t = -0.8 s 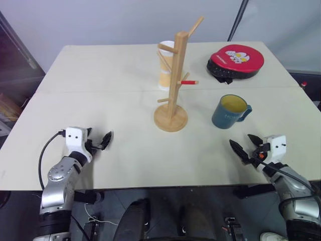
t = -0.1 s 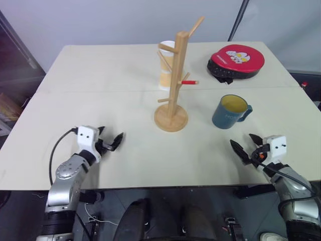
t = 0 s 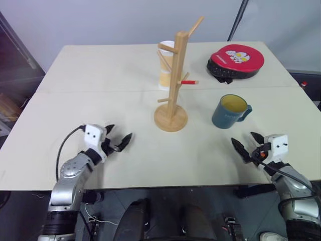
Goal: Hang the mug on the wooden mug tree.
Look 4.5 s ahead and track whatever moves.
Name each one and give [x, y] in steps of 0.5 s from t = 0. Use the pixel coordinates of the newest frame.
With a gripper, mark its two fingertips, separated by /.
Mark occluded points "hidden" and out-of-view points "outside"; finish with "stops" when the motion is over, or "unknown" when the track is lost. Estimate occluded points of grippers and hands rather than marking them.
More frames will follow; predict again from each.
blue mug with yellow interior: [230, 111] [230, 111] [228, 111] [226, 110] [217, 116] [200, 118] [194, 108] [190, 100] [185, 102] [183, 102]
left gripper: [115, 125]/[132, 133] [148, 128]/[162, 145] [162, 130]/[174, 151] [163, 130]/[175, 151] [160, 128]/[173, 148] [152, 121]/[166, 140] [149, 109]/[163, 129] [148, 102]/[162, 123] [147, 102]/[162, 123] [132, 100]/[148, 113]
right gripper: [231, 138]/[250, 132] [236, 124]/[257, 119] [236, 116]/[256, 111] [235, 113]/[248, 108] [228, 112]/[234, 108] [213, 104]/[215, 100] [206, 91]/[208, 86] [201, 82]/[202, 76] [191, 86]/[196, 71] [213, 95]/[224, 84]

